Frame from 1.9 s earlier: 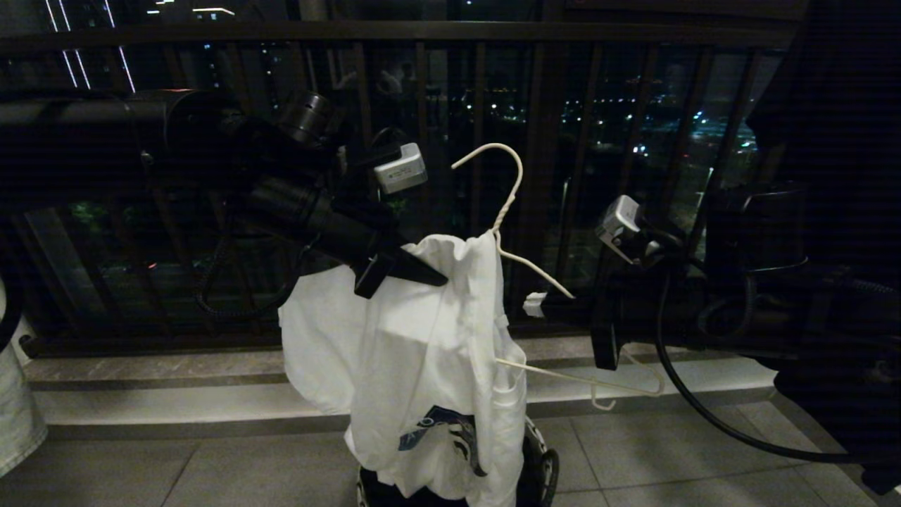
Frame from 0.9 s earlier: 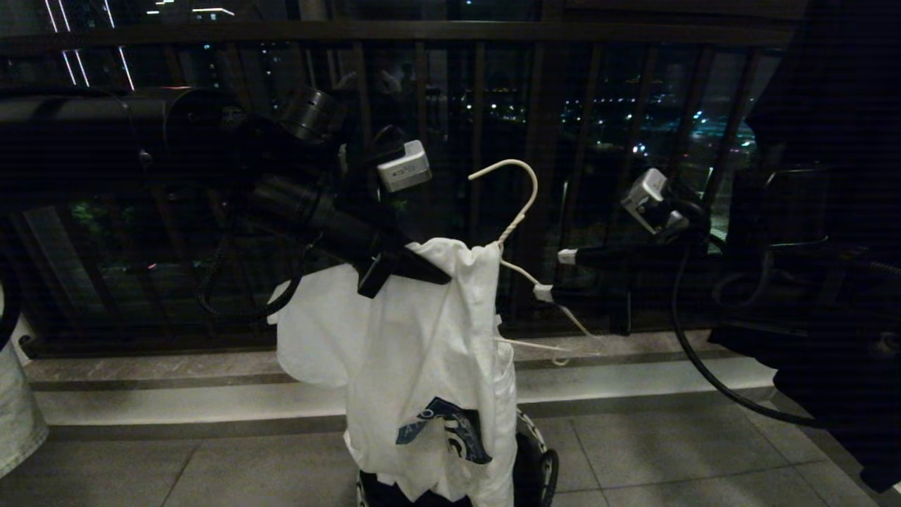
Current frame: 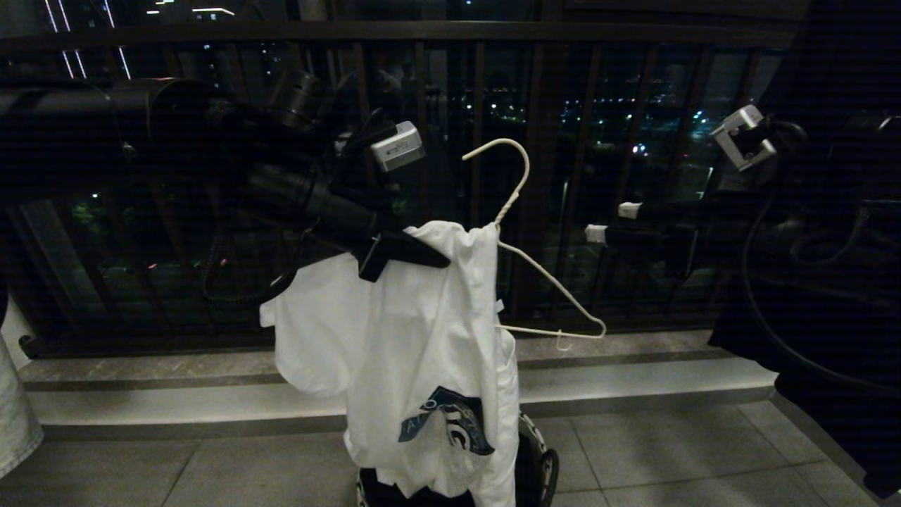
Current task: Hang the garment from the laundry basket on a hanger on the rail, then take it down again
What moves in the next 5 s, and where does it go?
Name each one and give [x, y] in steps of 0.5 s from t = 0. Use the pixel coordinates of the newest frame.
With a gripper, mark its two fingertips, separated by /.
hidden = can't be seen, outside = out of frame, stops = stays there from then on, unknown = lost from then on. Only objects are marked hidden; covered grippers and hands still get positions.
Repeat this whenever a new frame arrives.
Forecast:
white printed T-shirt: [407, 353] [405, 341] [397, 352] [391, 345] [386, 339] [386, 336] [384, 335] [383, 334] [384, 333] [387, 332] [391, 331]
white wire hanger: [486, 259] [482, 233] [476, 245] [472, 235] [468, 226] [466, 222] [463, 221] [462, 220] [460, 218] stops
robot's left gripper: [447, 253]/[448, 257] [448, 233]/[450, 235] [443, 248]/[445, 250] [441, 254]/[443, 257] [424, 234]/[425, 236] [423, 232]/[424, 233] [418, 228]/[419, 230] [418, 229]/[419, 230] [416, 227]/[417, 229] [414, 222]/[415, 224] [411, 221]/[412, 222]
robot's right gripper: [594, 229]/[626, 209] [642, 274]/[643, 274] [613, 304]/[614, 303] [582, 330]/[583, 330] [545, 340]/[545, 341] [518, 332]/[531, 336] [500, 323]/[546, 336] [490, 322]/[548, 339] [487, 333]/[550, 349] [514, 338]/[543, 345] [553, 328]/[554, 329]

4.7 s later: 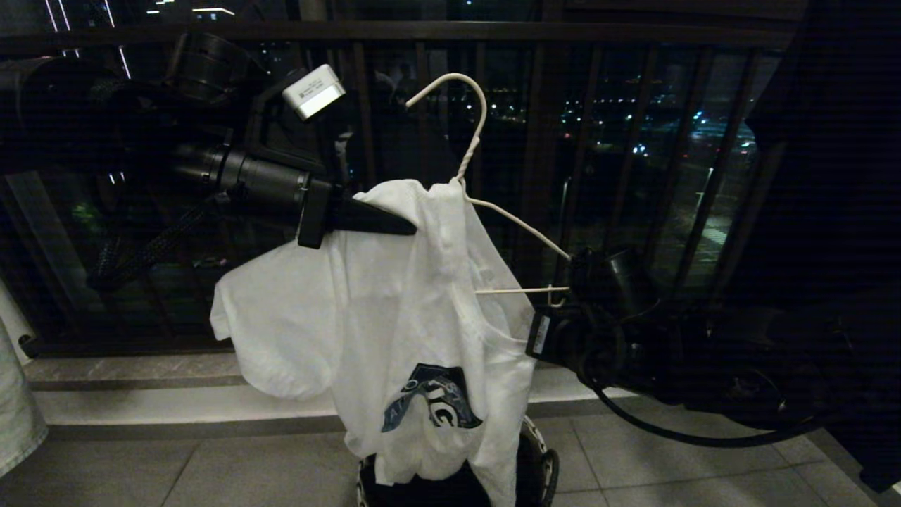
white printed T-shirt: [389, 331] [394, 330] [399, 330] [402, 330] [405, 330] [414, 330] [429, 326] [444, 315] [460, 300] [471, 287] [480, 280]
white wire hanger: [455, 214] [454, 217] [453, 219] [455, 223] [457, 226] [460, 230] [465, 226] [470, 208] [476, 180] [479, 174] [478, 164]
robot's left gripper: [411, 221]/[413, 223] [411, 221]/[412, 222] [410, 220]/[411, 222] [410, 221]/[411, 223] [412, 224]/[413, 225] [418, 226]/[420, 227] [423, 225]/[423, 227] [431, 212]/[432, 213] [436, 188]/[437, 188] [444, 194]/[445, 195] [446, 181]/[448, 183]
robot's right gripper: [541, 335]/[543, 336] [563, 323]/[564, 323] [581, 314]/[583, 314] [592, 304]/[593, 305] [597, 286]/[598, 287] [602, 238]/[603, 238] [606, 199]/[607, 199] [595, 173]/[596, 174] [585, 145]/[586, 145] [584, 88]/[586, 89] [583, 66]/[585, 66]

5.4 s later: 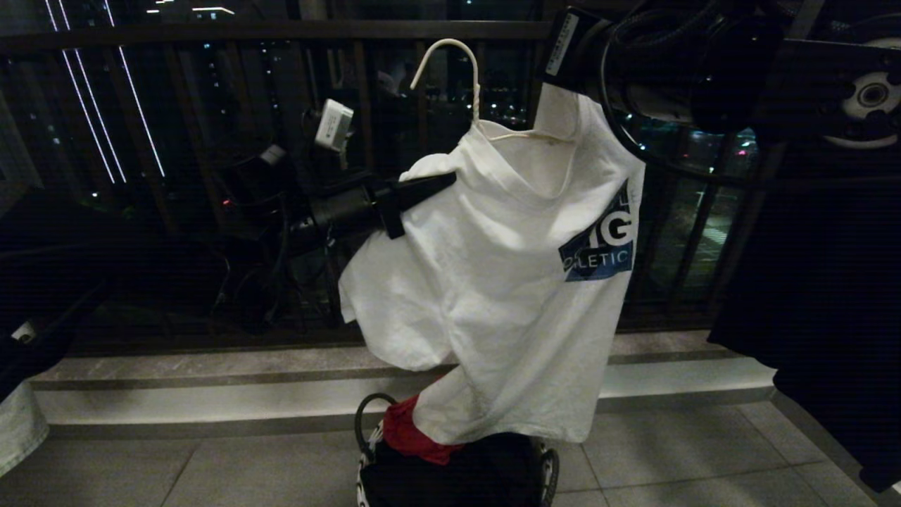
white printed T-shirt: [494, 270] [518, 259] [522, 273] [516, 275] [520, 269] [524, 264] [527, 274] [528, 277] [528, 276] [519, 270] [510, 259]
white wire hanger: [484, 154] [491, 143] [496, 149] [500, 143] [493, 133] [487, 125] [489, 135] [491, 142] [494, 144] [493, 138] [491, 134]
robot's left gripper: [453, 173]/[456, 175] [459, 170]/[461, 172] [462, 176]/[465, 178] [467, 171]/[470, 173] [458, 145]/[461, 146] [453, 143]/[456, 145] [456, 153]/[459, 154] stops
robot's right gripper: [559, 59]/[561, 59] [570, 15]/[571, 16] [586, 25]/[587, 26] [569, 38]/[571, 38] [567, 35]/[569, 36] [543, 33]/[544, 34] [502, 49]/[504, 49] [483, 64]/[485, 64] [465, 69]/[467, 70] [551, 41]/[553, 41] [611, 32]/[613, 32]

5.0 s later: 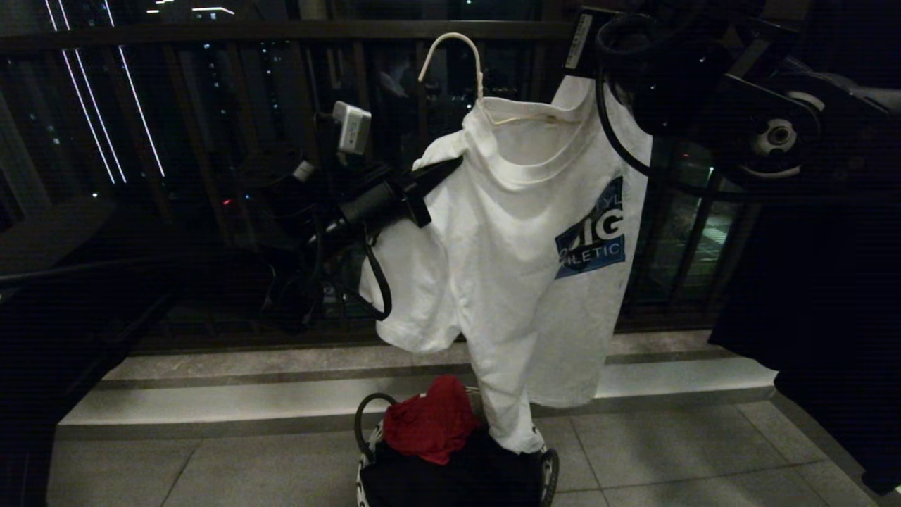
white printed T-shirt: [510, 259] [512, 263] [512, 267] [514, 268] [515, 265] [519, 264] [522, 276] [513, 292] [502, 292] [495, 290] [493, 280]
robot's left gripper: [456, 152]/[459, 154] [449, 146]/[452, 147] [444, 146]/[447, 148] [444, 147]/[448, 148] [442, 144]/[446, 146] [440, 139]/[443, 141] [452, 146]/[456, 147] [458, 152]/[461, 153] [463, 157]/[467, 159] [463, 152]/[466, 153] [461, 148]/[465, 149]
robot's right gripper: [611, 32]/[613, 32] [619, 43]/[621, 43] [631, 63]/[632, 63] [610, 95]/[611, 95] [625, 86]/[627, 87] [556, 104]/[558, 104] [507, 90]/[509, 90] [484, 86]/[486, 86] [488, 91]/[490, 91] [484, 102]/[497, 104] [467, 110]/[526, 116]

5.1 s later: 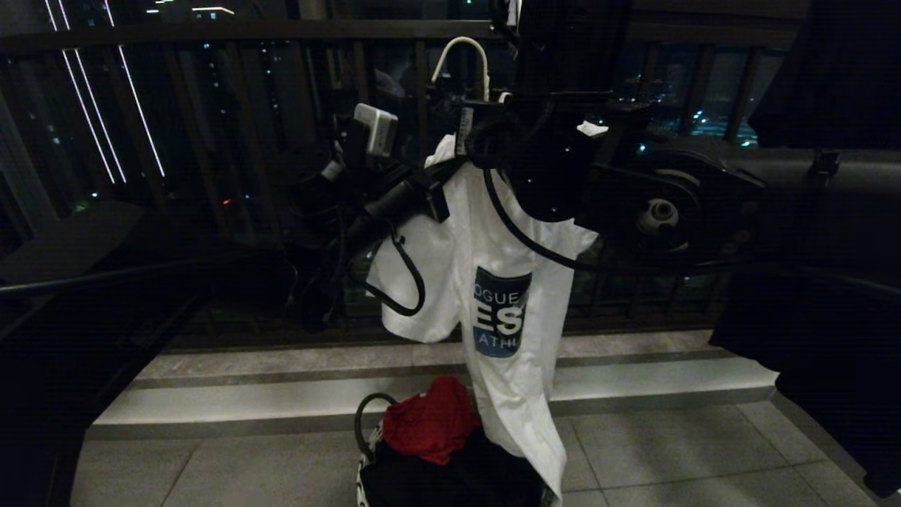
white printed T-shirt: [493, 279] [491, 272] [485, 263] [491, 275] [493, 283] [476, 320] [456, 329] stops
white wire hanger: [494, 134] [490, 129] [484, 122] [492, 139] [494, 151] [499, 289] [482, 357] [484, 356] stops
robot's left gripper: [460, 147]/[464, 148] [456, 138]/[460, 140] [452, 129]/[455, 130] [460, 145]/[463, 146] [460, 154]/[462, 154] [458, 156]/[460, 156] [459, 159]/[461, 160] [456, 159]/[458, 160] [456, 156]/[458, 156] stops
robot's right gripper: [469, 115]/[531, 120] [486, 137]/[567, 138] [551, 135]/[626, 132] [636, 129]/[638, 129] [663, 129]/[664, 128] [660, 134]/[668, 129] [635, 190]/[680, 163] [620, 237]/[676, 206] [599, 262]/[659, 240] [573, 265]/[633, 268] [565, 275]/[626, 289]

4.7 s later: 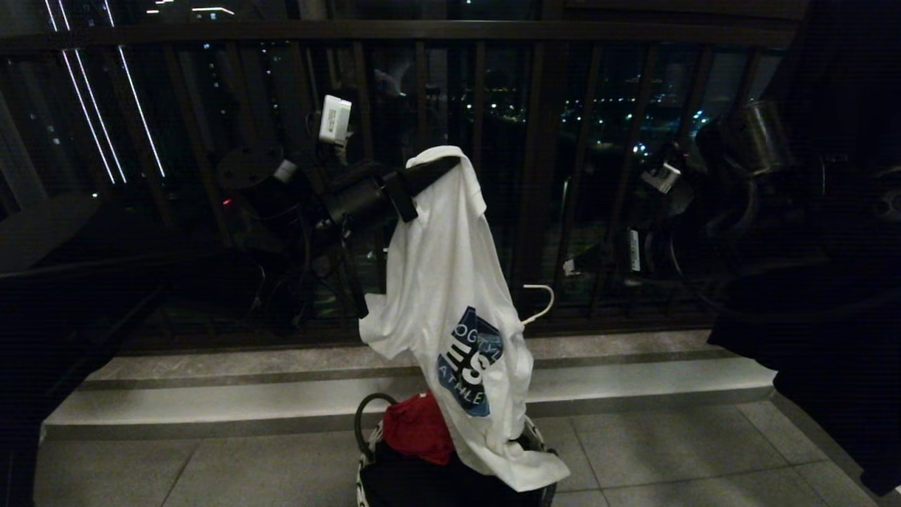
robot's right gripper: [570, 267]/[631, 277] [562, 277]/[621, 291] [566, 280]/[627, 294] [566, 284]/[627, 298] [565, 288]/[626, 302] [557, 296]/[618, 310] [549, 300]/[608, 314] [541, 298]/[599, 315] [538, 299]/[594, 316] [531, 290]/[583, 313] [528, 291]/[579, 315]

